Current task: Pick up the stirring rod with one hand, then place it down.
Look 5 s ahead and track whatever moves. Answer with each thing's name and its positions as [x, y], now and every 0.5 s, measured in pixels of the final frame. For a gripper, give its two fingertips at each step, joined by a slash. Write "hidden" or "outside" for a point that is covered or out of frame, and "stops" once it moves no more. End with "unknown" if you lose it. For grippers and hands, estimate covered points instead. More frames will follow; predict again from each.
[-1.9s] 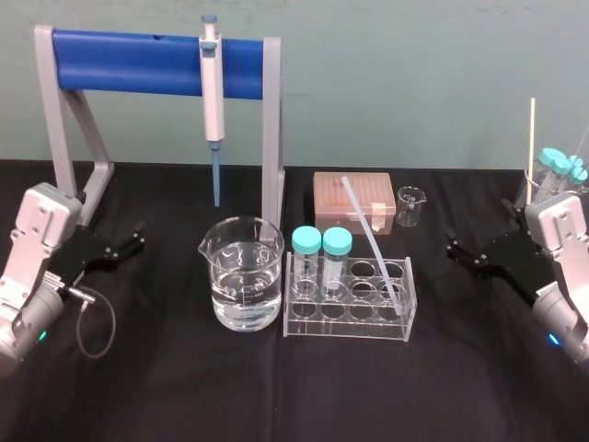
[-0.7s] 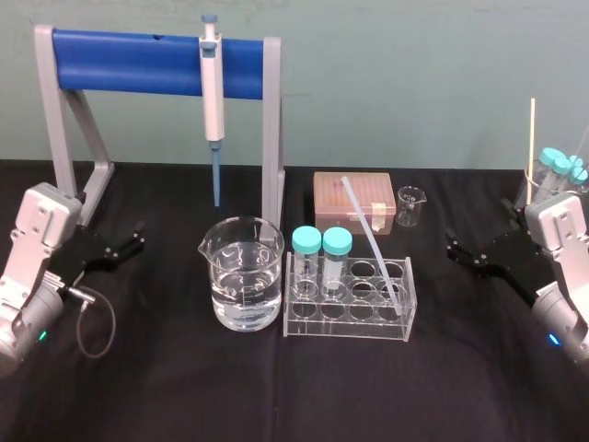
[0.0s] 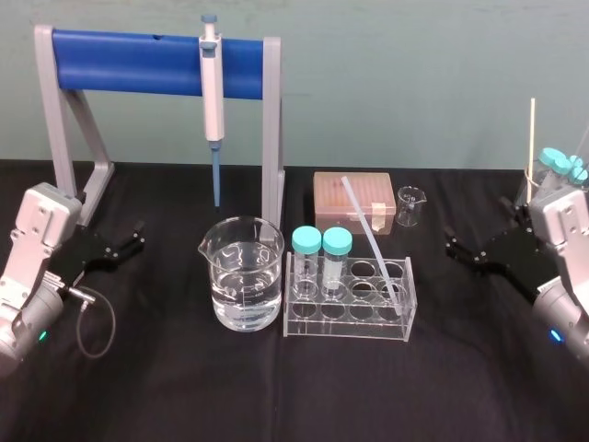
robot's right gripper: [444, 225]/[495, 200] [422, 187]/[470, 165] [380, 185]/[423, 163] [353, 190]/[392, 163] [337, 193]/[374, 165] [333, 201]/[371, 172] [336, 209]/[373, 181] [337, 212]/[374, 184] [339, 209]/[370, 185] [349, 202]/[362, 192] [356, 199]/[360, 197]

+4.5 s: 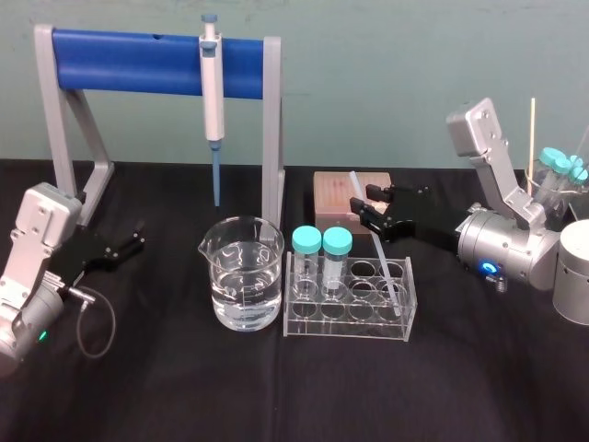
white stirring rod: [375, 244] [374, 239] [372, 233] [374, 229] [381, 227] [385, 204] [414, 134] [430, 128] [439, 125] stops
robot's right gripper: [349, 202]/[362, 192] [356, 199]/[360, 197] [353, 190]/[357, 187] [354, 186]/[358, 184] [364, 185]/[368, 183] [372, 162]/[375, 159] [408, 85]/[412, 82] [432, 71]/[437, 69] [433, 75]/[438, 73] stops

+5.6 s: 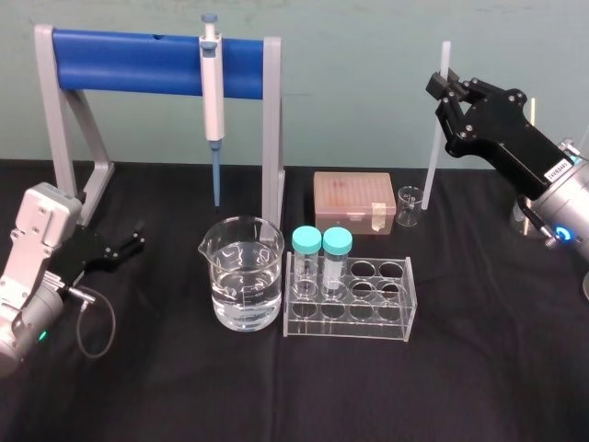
white stirring rod: [435, 125] [432, 128] [432, 129] [433, 130] [433, 131] [428, 147] [413, 181] [404, 194] [397, 196] [391, 202] [388, 220]
robot's right gripper: [429, 76]/[434, 74] [425, 79]/[430, 76] [425, 80]/[429, 77] [426, 81]/[430, 78] [427, 81]/[431, 78] [419, 99]/[423, 97] [404, 141]/[408, 139] [394, 148]/[398, 146] [387, 149]/[391, 147] [379, 157]/[384, 155] [377, 176]/[380, 174]

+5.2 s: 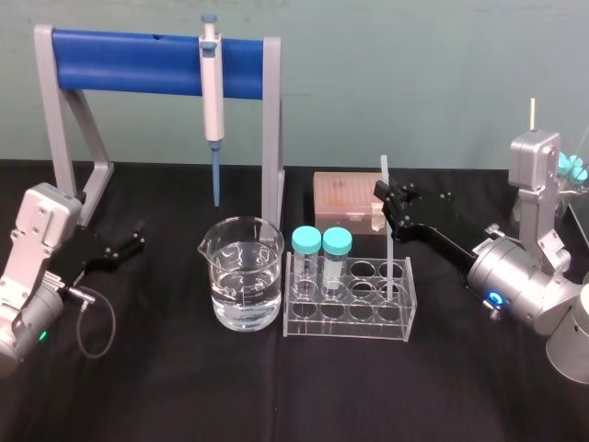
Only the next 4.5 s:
white stirring rod: [387, 227] [386, 236] [387, 239] [382, 241] [378, 243] stops
robot's right gripper: [375, 183]/[379, 181] [373, 192]/[377, 190] [373, 195]/[377, 193] [365, 196]/[380, 188] [355, 200]/[389, 182] [356, 195]/[398, 174] [451, 158]/[506, 150] [457, 195]/[511, 191] stops

